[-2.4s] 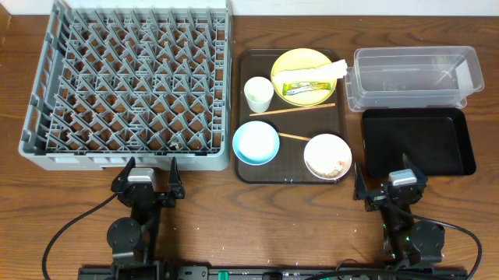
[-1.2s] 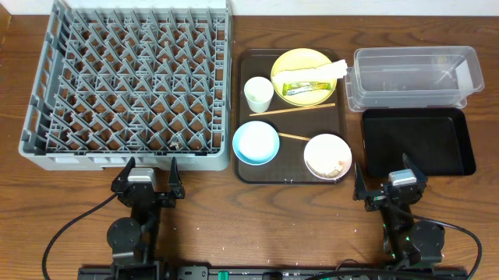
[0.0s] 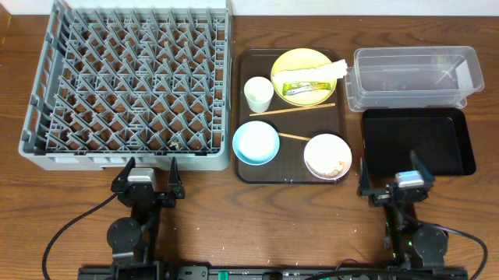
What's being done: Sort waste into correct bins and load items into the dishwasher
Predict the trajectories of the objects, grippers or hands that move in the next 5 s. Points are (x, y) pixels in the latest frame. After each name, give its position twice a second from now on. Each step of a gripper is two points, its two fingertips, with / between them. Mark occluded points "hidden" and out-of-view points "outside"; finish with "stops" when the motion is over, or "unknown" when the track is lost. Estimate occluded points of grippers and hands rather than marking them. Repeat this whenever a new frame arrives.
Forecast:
white paper napkin: (310, 73) (310, 73) (310, 73) (310, 73) (310, 73) (310, 73) (312, 70) (316, 64) (319, 58) (401, 74) (401, 81)
green snack wrapper: (306, 88) (306, 88) (306, 88) (306, 88) (306, 88) (306, 88) (310, 83) (316, 74) (321, 65) (400, 81) (397, 91)
robot's right gripper: (365, 155)/(412, 150) (387, 141)/(444, 134) (360, 54)/(411, 29) (298, 16)/(331, 1) (279, 47)/(306, 47) (289, 64)/(316, 78) (290, 70)/(314, 85) (300, 78)/(300, 78) (334, 49)/(334, 49) (418, 78)/(418, 78) (407, 68)/(419, 90)

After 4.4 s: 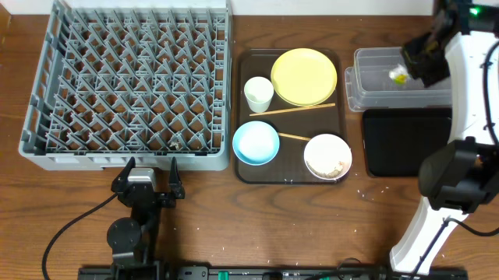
green snack wrapper: (402, 79) (396, 89) (398, 97) (398, 97) (398, 97) (398, 97) (398, 97) hidden (398, 97) stops
pinkish white bowl: (327, 156) (327, 156) (327, 156) (327, 156) (327, 156) (327, 156) (322, 150) (349, 131) (400, 122) (408, 131) (419, 117)
rice food scraps: (329, 163) (329, 163) (329, 163) (329, 163) (329, 163) (328, 162) (323, 156) (349, 138) (402, 134) (409, 160) (408, 155)
robot's right gripper: (412, 73)/(412, 73) (410, 69)/(419, 92) (364, 75)/(382, 86) (298, 131)/(317, 130) (299, 165)/(311, 163) (306, 163)/(306, 163) (297, 159)/(297, 159) (332, 128)/(332, 128) (388, 115)/(388, 115) (403, 127)/(403, 127) (417, 114)/(417, 114)

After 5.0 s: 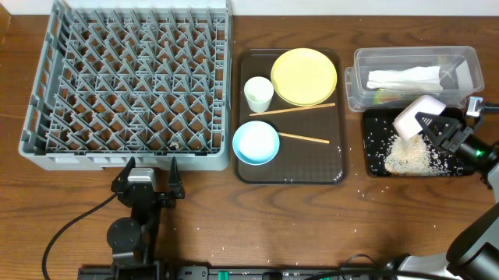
pinkish white bowl: (419, 117) (417, 119) (417, 114) (402, 111) (342, 123) (324, 143) (320, 150) (316, 157) stops
robot's right gripper: (417, 114)/(417, 114) (421, 109)/(421, 109) (426, 103)/(426, 103) (404, 96)/(404, 96) (324, 119)/(324, 119) (300, 146)/(300, 146) (296, 161)/(296, 161) (291, 161)/(298, 160) (288, 126)/(296, 125) (279, 96)/(294, 94) (268, 53)/(284, 52)

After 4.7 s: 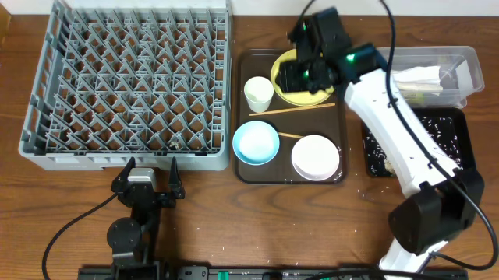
white cup: (258, 94) (259, 94) (260, 95) (263, 92) (271, 83) (251, 93) (225, 107) (218, 113) (217, 117) (218, 112) (215, 109)
robot's left gripper: (135, 159)/(173, 159) (136, 160)/(173, 158) (141, 159)/(173, 152) (180, 128)/(205, 128) (208, 128)/(214, 115) (219, 129)/(220, 113) (217, 123)/(217, 108) (216, 123)/(216, 108) (215, 119)/(215, 106) (215, 117)/(214, 106) (211, 110)/(211, 100)
robot's right gripper: (277, 78)/(292, 77) (265, 70)/(279, 69) (269, 93)/(272, 93) (273, 96)/(273, 96) (283, 77)/(283, 77) (244, 96)/(244, 96) (219, 108)/(219, 108) (218, 116)/(218, 116) (216, 120)/(216, 120) (212, 120)/(215, 120) (254, 91)/(262, 93)

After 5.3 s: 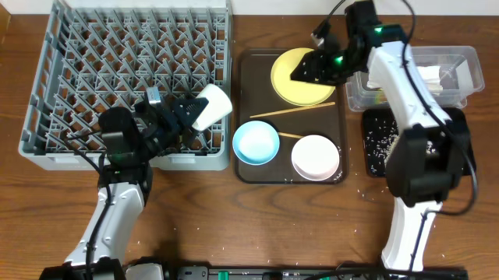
pinkish white bowl: (315, 158) (315, 158) (315, 158) (315, 158) (315, 158) (315, 158) (315, 158) (318, 158) (320, 159) (306, 145) (266, 119)
white cup: (210, 107) (207, 108) (205, 135) (201, 139) hidden (200, 141) (200, 141) (200, 141) (200, 141) (200, 141) hidden
robot's left gripper: (202, 115)/(205, 100) (191, 117)/(208, 101) (188, 137)/(212, 128) (183, 144)/(210, 136) (219, 129)/(249, 125) (277, 152)/(304, 153) (288, 155)/(311, 157) (296, 157)/(306, 158) (299, 159)/(300, 159) (291, 135)/(292, 135) (220, 89)/(222, 89)
robot's right gripper: (293, 76)/(307, 78) (311, 66)/(333, 66) (313, 69)/(335, 69) (311, 72)/(333, 71) (312, 74)/(337, 73) (351, 68)/(376, 71) (357, 68)/(382, 72) (357, 68)/(382, 72) (356, 68)/(382, 72) (351, 67)/(387, 73) (352, 67)/(387, 73)

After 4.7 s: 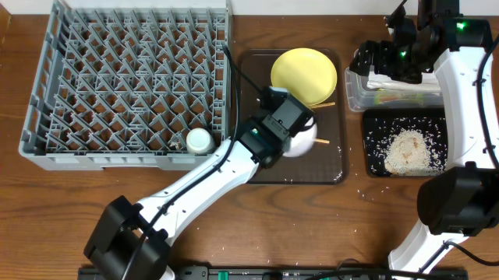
pinkish white bowl: (296, 135) (246, 108) (196, 82) (187, 78) (196, 87) (202, 92) (207, 94) stops
light blue bowl: hidden hidden (256, 143) (256, 143) (256, 143) (256, 143) (256, 143) (259, 144) (268, 148) (272, 150) (274, 151)
robot's left gripper: (265, 123)/(266, 123) (193, 71)/(194, 72) (171, 73)/(172, 73) (173, 78)/(174, 78) (201, 82)/(207, 85) (213, 86)/(221, 91) (241, 90)/(264, 96) (272, 147)/(285, 148) (285, 149)/(298, 151) (295, 154)/(308, 159) (256, 132)/(272, 136)

